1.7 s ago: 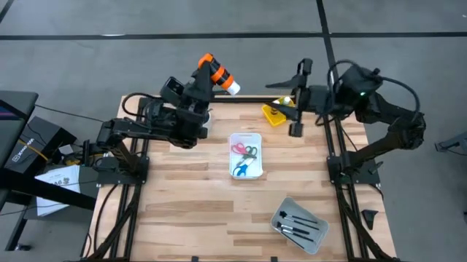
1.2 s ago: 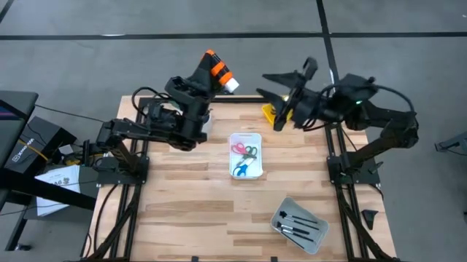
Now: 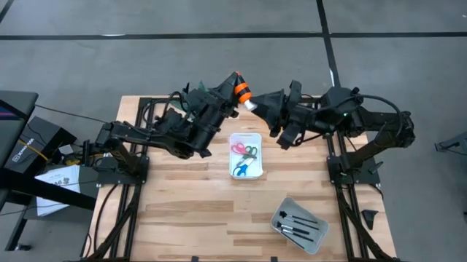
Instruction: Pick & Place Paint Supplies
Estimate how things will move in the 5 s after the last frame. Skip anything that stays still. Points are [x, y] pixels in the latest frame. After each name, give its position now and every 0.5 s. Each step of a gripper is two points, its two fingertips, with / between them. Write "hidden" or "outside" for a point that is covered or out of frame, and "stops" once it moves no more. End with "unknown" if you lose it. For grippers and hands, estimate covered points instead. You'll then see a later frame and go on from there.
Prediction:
orange paint bottle with white cap: [243, 91] [244, 92] [245, 93] [259, 89] [274, 84] [279, 99] [281, 118] [283, 127] [285, 119] [286, 110] [283, 110]
robot's left gripper: [238, 75]/[236, 71] [242, 78]/[239, 75] [243, 79]/[240, 75] [237, 82]/[237, 82] [213, 102]/[221, 118] [200, 109]/[206, 125] [193, 118]/[198, 132] [198, 119]/[204, 133] [192, 149]/[195, 161] [187, 171]/[191, 180] [189, 173]/[193, 182]
robot's right gripper: [248, 107]/[251, 99] [248, 112]/[250, 106] [249, 112]/[250, 108] [263, 95]/[267, 89] [284, 80]/[288, 71] [277, 107]/[279, 102] [274, 122]/[278, 118] [282, 123]/[286, 121] [285, 106]/[289, 105] [289, 101]/[293, 99] [281, 107]/[284, 104]

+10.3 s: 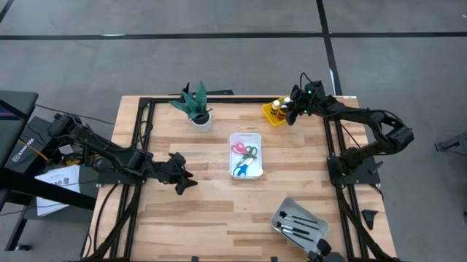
robot's left gripper: [193, 176]/[197, 183] [193, 176]/[197, 183] [193, 177]/[197, 183] [193, 176]/[197, 183] [193, 176]/[197, 183] [195, 176]/[198, 183] [198, 174]/[201, 182] [200, 168]/[203, 175] [200, 165]/[204, 172] stops
robot's right gripper: [281, 109]/[283, 106] [280, 111]/[283, 107] [280, 108]/[285, 103] [283, 105]/[288, 100] [286, 121]/[286, 120] [289, 130]/[289, 130] [287, 141]/[287, 141] [283, 149]/[283, 149] [288, 157]/[288, 157] [292, 159]/[292, 159] [295, 164]/[295, 164]

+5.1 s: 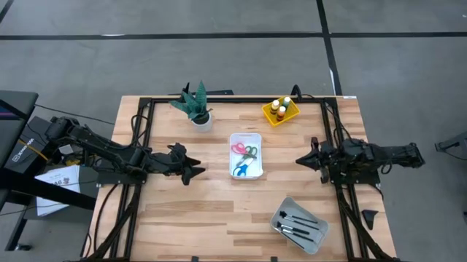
robot's left gripper: [201, 163]/[205, 169] [201, 162]/[205, 169] [201, 162]/[205, 169] [207, 169]/[207, 170] [198, 169]/[198, 169] [186, 172]/[186, 172] [181, 169]/[181, 170] [179, 170]/[179, 170] [181, 172]/[181, 172] [184, 174]/[183, 174] [185, 175]/[185, 175]

